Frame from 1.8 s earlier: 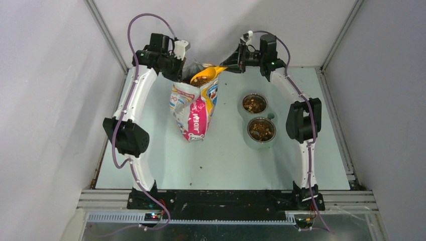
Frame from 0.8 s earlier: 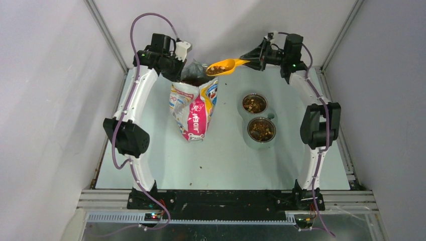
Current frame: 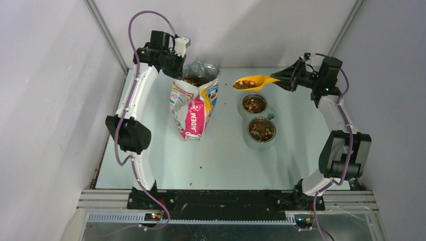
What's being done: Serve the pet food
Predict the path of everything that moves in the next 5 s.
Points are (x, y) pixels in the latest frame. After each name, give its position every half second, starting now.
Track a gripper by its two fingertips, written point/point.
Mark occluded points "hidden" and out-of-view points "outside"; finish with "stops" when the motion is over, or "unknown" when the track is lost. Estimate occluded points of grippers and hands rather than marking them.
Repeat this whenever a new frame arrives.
orange plastic scoop: (254, 83) (269, 95) (282, 109) (282, 125) (278, 128) (273, 123) (270, 122) (269, 119) (279, 111) (280, 128) (278, 149)
robot's right gripper: (271, 76)/(270, 79) (291, 90)/(291, 94) (298, 105)/(298, 108) (296, 120)/(297, 123) (287, 120)/(290, 122) (277, 112)/(280, 112) (273, 114)/(277, 112) (267, 115)/(270, 113) (277, 102)/(280, 101) (293, 110)/(296, 110) (281, 136)/(283, 136)

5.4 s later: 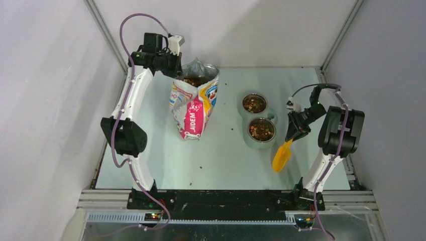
robot's left gripper: (183, 74)/(183, 74) (183, 74)/(183, 74) (182, 66)/(185, 68) (171, 61)/(180, 62) (183, 89)/(192, 95) (197, 98)/(206, 104) (186, 93)/(186, 93) (168, 94)/(174, 96) (173, 97)/(181, 103) (175, 97)/(175, 97) (173, 103)/(173, 103)
robot's right gripper: (286, 141)/(288, 142) (286, 141)/(292, 143) (285, 111)/(294, 109) (232, 64)/(243, 58) (203, 68)/(215, 61) (205, 71)/(205, 71) (212, 79)/(212, 79) (203, 84)/(210, 80) (202, 77)/(212, 69) (201, 80)/(208, 73) (218, 87)/(218, 87)

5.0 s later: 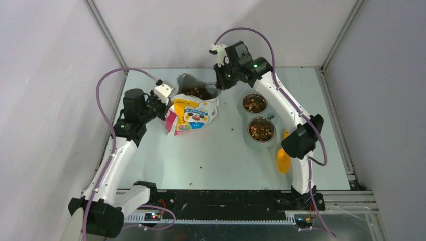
pet food bag: (192, 107) (193, 111) (192, 111) (193, 112) (196, 117) (200, 120) stops
robot's left gripper: (173, 102)/(173, 102) (172, 108)/(172, 108) (170, 98)/(176, 106) (175, 105)/(175, 105) (164, 106)/(164, 106) (170, 108)/(170, 108) (167, 102)/(172, 110) (177, 108)/(177, 110) (176, 110)/(176, 110) stops
robot's right gripper: (217, 86)/(217, 86) (233, 79)/(239, 72) (216, 98)/(216, 85) (211, 92)/(211, 89) (221, 95)/(221, 95) (231, 111)/(229, 102) (225, 118)/(223, 108) (224, 111)/(224, 111) (231, 104)/(231, 104) (225, 102)/(225, 102) (227, 101)/(227, 100)

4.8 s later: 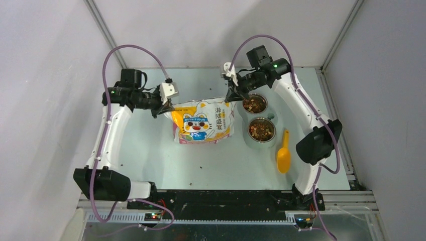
robot's left gripper: (173, 109)/(173, 109) (175, 104)/(176, 110) (171, 107)/(171, 107) (172, 104)/(173, 108) (183, 102)/(183, 104) (181, 105)/(181, 105) (181, 105)/(181, 105) (180, 105)/(180, 105) (187, 100)/(188, 103) stops
robot's right gripper: (226, 100)/(226, 100) (226, 103)/(225, 98) (227, 98)/(227, 98) (228, 99)/(228, 99) (228, 99)/(228, 99) (227, 99)/(227, 99) (219, 102)/(218, 96) (218, 100)/(218, 100) (218, 98)/(218, 98) (214, 97)/(214, 93) (212, 102)/(212, 98)

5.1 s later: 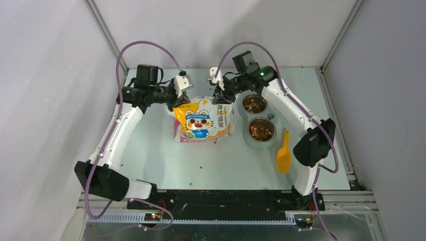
robot's left gripper: (190, 101)/(190, 101) (189, 101)/(190, 104) (190, 104)/(190, 104) (191, 103)/(191, 103) (193, 101)/(193, 102) (201, 101)/(201, 101) (202, 100)/(202, 100) (207, 98)/(207, 98) (206, 100)/(206, 100) (198, 100)/(198, 101) (176, 106)/(176, 106)
robot's right gripper: (212, 103)/(212, 99) (212, 103)/(212, 102) (213, 100)/(213, 100) (209, 100)/(209, 95) (203, 101)/(203, 101) (204, 101)/(204, 100) (211, 100)/(211, 100) (214, 100)/(214, 96) (222, 98)/(222, 97) (229, 97)/(229, 95) (235, 95)/(235, 95)

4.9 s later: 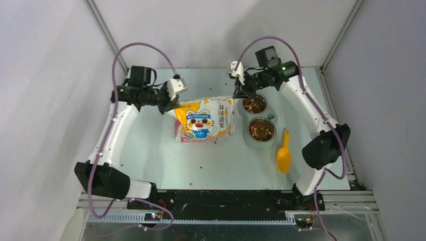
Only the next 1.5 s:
robot's left gripper: (180, 105)/(181, 106) (174, 107)/(174, 107) (168, 106)/(169, 108) (146, 116)/(155, 120)
robot's right gripper: (234, 97)/(234, 96) (237, 95)/(237, 95) (242, 94)/(242, 93) (262, 100)/(265, 96)

